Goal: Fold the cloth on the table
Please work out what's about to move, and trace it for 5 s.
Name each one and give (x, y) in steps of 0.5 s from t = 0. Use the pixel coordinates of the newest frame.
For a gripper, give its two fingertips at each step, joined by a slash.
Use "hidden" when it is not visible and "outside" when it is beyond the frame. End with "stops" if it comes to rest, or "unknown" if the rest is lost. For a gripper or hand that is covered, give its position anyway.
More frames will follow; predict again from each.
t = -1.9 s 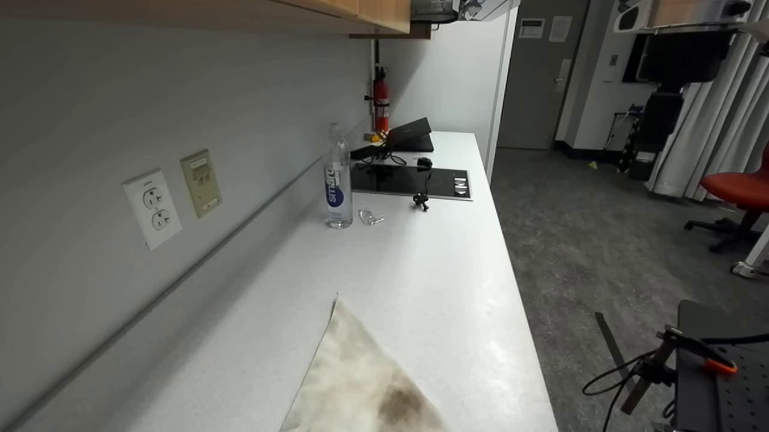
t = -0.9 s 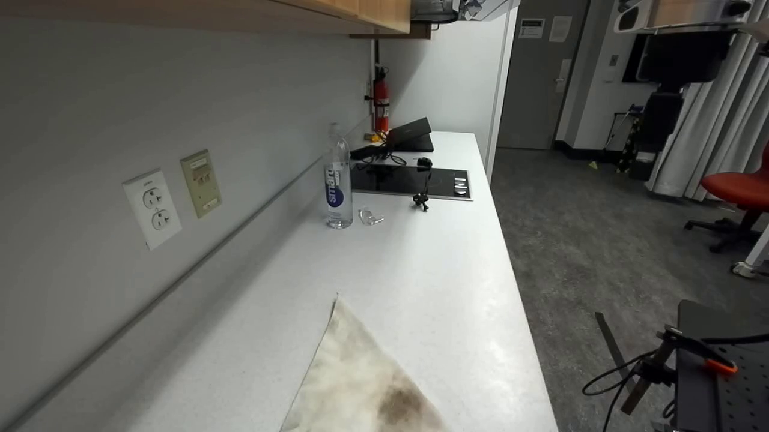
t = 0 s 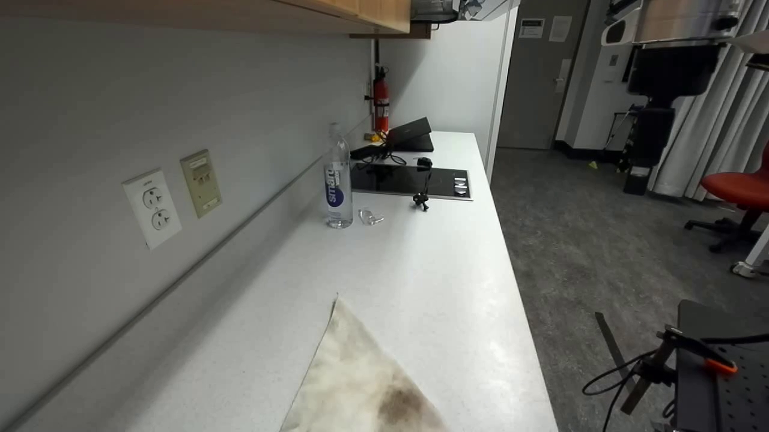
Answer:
gripper: (638, 173)/(633, 191) (599, 192)/(596, 215) (546, 203)/(545, 232) (542, 207)/(542, 237) (504, 240)/(500, 277) (442, 283)/(434, 332) (430, 308)/(423, 366) (452, 339)/(450, 401) (479, 400)/outside (472, 426)/outside (471, 423)/outside

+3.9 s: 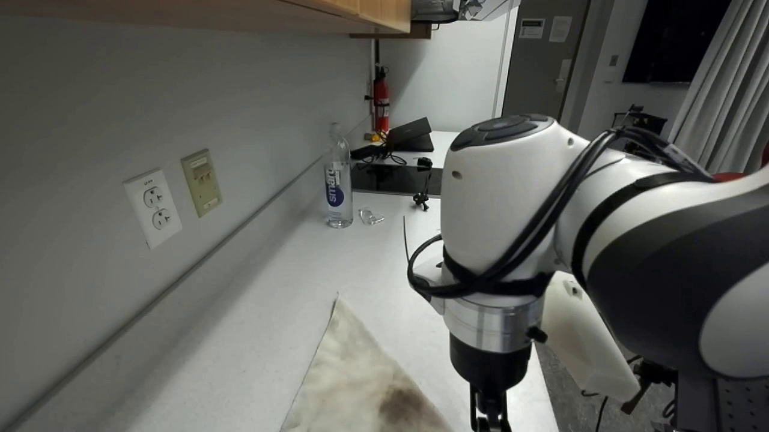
stained beige cloth: (362, 391) (362, 391) (362, 391) (362, 391) (362, 391) (363, 392) (390, 396) (416, 401) (418, 398) (419, 394) (419, 391)
gripper: (478, 392)/outside (472, 425)/outside (470, 424)/outside (478, 423)/outside outside outside outside outside (543, 431)/outside (485, 366)/(484, 368) (458, 356)/(457, 357)

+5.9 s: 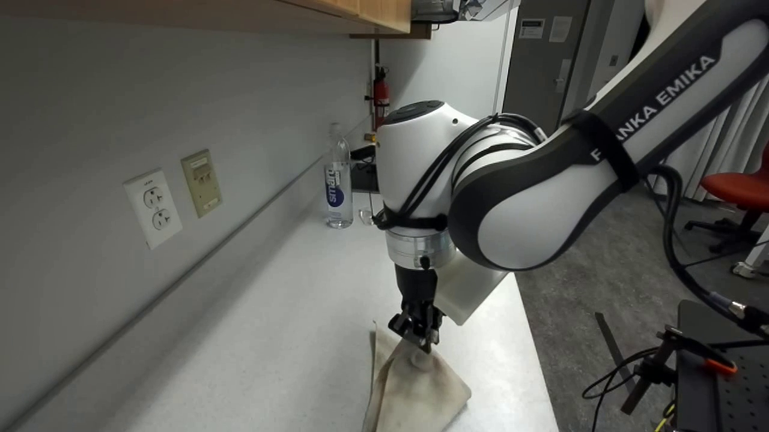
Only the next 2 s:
gripper: (432, 339)/(425, 346) (424, 325)/(397, 352) (428, 321)/(393, 359) (454, 327)/(429, 381) (475, 306)/(464, 372)

